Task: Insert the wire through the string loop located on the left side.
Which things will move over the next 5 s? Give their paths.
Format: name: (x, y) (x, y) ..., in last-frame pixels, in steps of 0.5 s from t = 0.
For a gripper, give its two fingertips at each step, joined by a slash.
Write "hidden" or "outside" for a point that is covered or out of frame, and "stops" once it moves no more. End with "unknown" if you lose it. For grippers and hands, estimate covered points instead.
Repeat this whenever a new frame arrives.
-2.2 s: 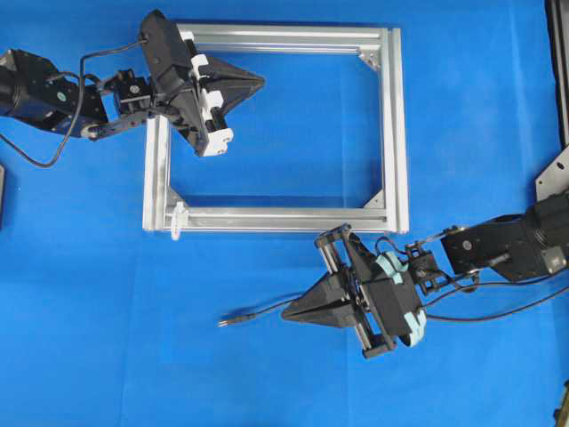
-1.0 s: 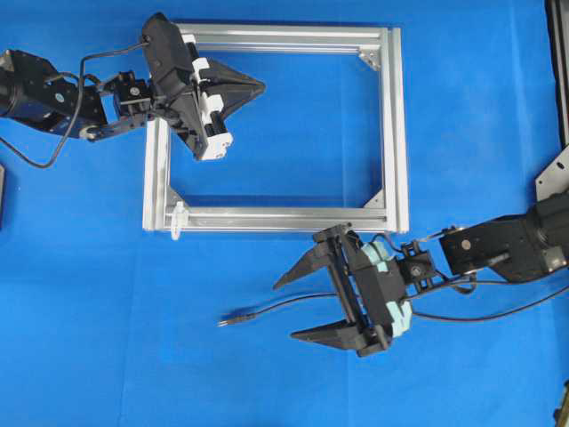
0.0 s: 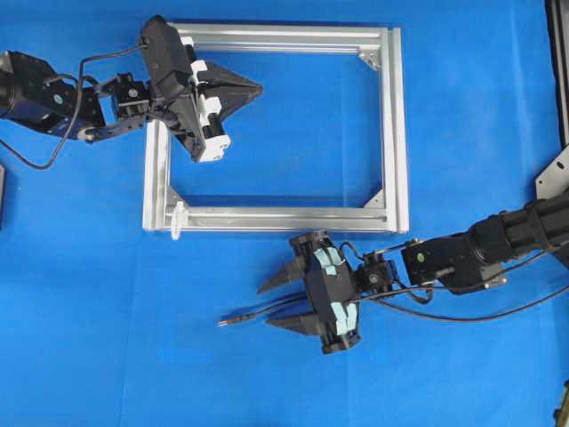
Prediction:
black wire with plug: (394, 308) (393, 309) (393, 307) (393, 304) (393, 304) (393, 304) (393, 304) (394, 295) (392, 276) (389, 253) (375, 263)
robot's right gripper: (266, 324)/(261, 297) (263, 311)/(263, 310) (264, 312)/(264, 310) (269, 310)/(269, 309) (269, 310)/(269, 309) (269, 310)/(269, 309) (269, 310)/(269, 309) (270, 307)/(270, 306) (271, 234)/(271, 233) (262, 222)/(262, 221) (232, 227)/(232, 225)

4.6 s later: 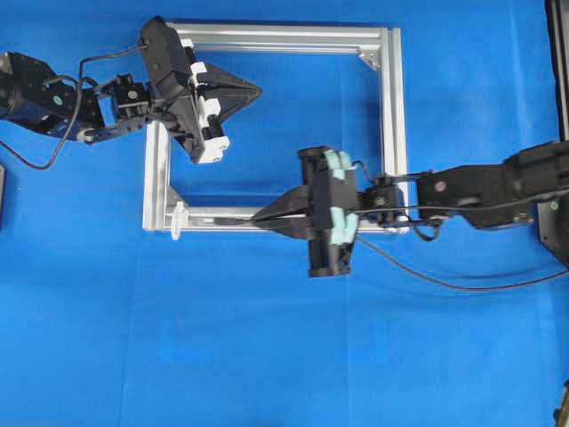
black wire with plug: (384, 255) (373, 265) (372, 265) (372, 266) (372, 266) (372, 266) (370, 265) (361, 264) (350, 265) stops
robot's left gripper: (258, 92)/(259, 95) (257, 92)/(259, 96) (257, 92)/(259, 96) (258, 92)/(259, 95) (257, 92)/(259, 96) (257, 92)/(259, 95) (257, 92)/(259, 96) (257, 92)/(258, 96) (257, 93)/(258, 96) (214, 98)/(216, 101) (141, 95)/(143, 99)
robot's right gripper: (255, 223)/(255, 222) (230, 227)/(230, 226) (229, 227)/(229, 226) (230, 227)/(230, 226) (230, 228)/(230, 227) (230, 227)/(230, 226) (229, 227)/(229, 226) (193, 224)/(194, 223) (179, 222)/(179, 221) stops

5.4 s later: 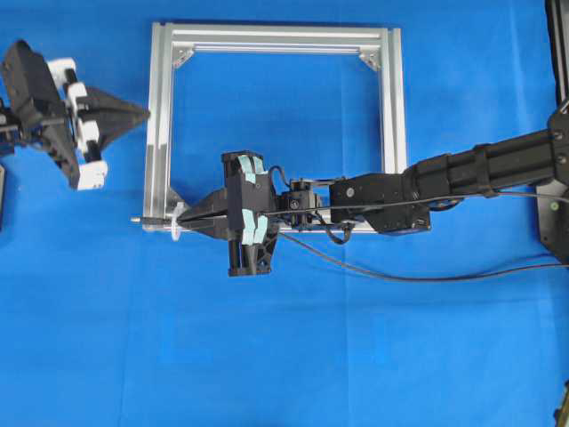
robot's left gripper: (143, 117)/(144, 121) (143, 213)/(143, 217) (143, 210)/(141, 226) (146, 190)/(136, 252) (157, 197)/(148, 255) (157, 197)/(149, 255) (157, 197)/(149, 255) (159, 220)/(158, 229) (159, 220)/(157, 229) (158, 220)/(157, 229) (143, 220)/(141, 228)
robot's right gripper: (179, 221)/(179, 220) (179, 221)/(179, 220) (179, 221)/(179, 220) (179, 221)/(179, 219) (179, 221)/(179, 219) (179, 221)/(179, 219) (179, 221)/(179, 219) (179, 221)/(179, 220) (179, 221)/(179, 220) (179, 245)/(182, 194) (179, 246)/(184, 188)

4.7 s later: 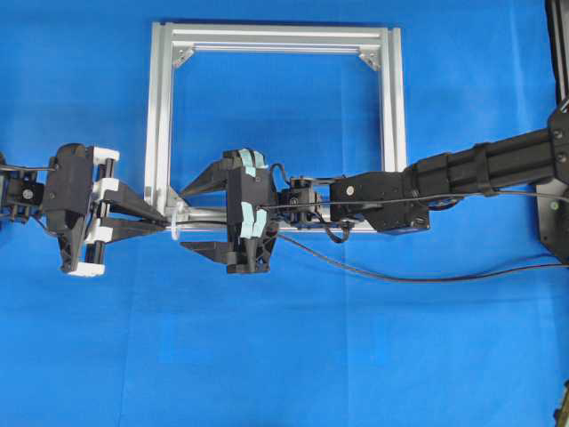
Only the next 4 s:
black wire with plug: (346, 267) (330, 269) (310, 268) (300, 261) (304, 261) stops
robot's left gripper: (158, 221)/(157, 229) (129, 219)/(127, 227) (75, 207)/(72, 217) (59, 204)/(56, 214) (59, 205)/(56, 215) (65, 182)/(49, 240) (65, 181)/(49, 239) (64, 177)/(48, 236) (64, 175)/(48, 235)
robot's right gripper: (178, 247)/(183, 189) (187, 247)/(192, 190) (197, 246)/(201, 189) (197, 246)/(201, 189) (197, 246)/(201, 188) (197, 246)/(201, 189) (189, 238)/(193, 175) (192, 228)/(197, 161) (193, 228)/(197, 160)

